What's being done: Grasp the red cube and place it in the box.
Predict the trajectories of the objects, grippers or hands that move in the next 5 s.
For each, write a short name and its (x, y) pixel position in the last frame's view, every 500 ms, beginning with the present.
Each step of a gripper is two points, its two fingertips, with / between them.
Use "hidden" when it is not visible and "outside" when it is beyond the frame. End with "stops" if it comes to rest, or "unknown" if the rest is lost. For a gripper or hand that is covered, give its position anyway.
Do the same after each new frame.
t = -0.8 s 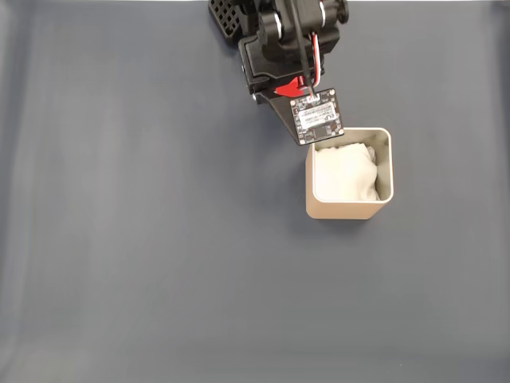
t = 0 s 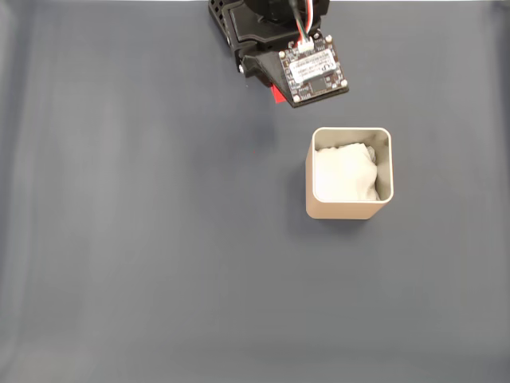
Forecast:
red cube: (286, 84) (301, 90) (326, 112) (338, 138) (344, 154) (344, 158) (347, 157) (346, 165) (343, 176) (342, 183) (342, 183)
black gripper: (270, 87)/(300, 78) (284, 98)/(316, 86) (309, 121)/(341, 108) (321, 146)/(354, 133) (327, 161)/(359, 148) (328, 165)/(360, 152) (330, 163)/(362, 150) (332, 164)/(370, 147) (334, 166)/(380, 143) (336, 168)/(386, 142) (337, 170)/(386, 145)

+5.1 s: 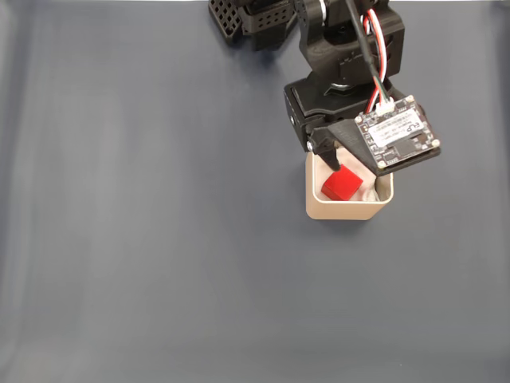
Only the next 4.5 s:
black gripper: (337, 170)/(386, 145) (319, 171)/(328, 169) (281, 165)/(287, 164) (256, 139)/(262, 140) (253, 128)/(259, 130) (251, 120)/(256, 121) stops

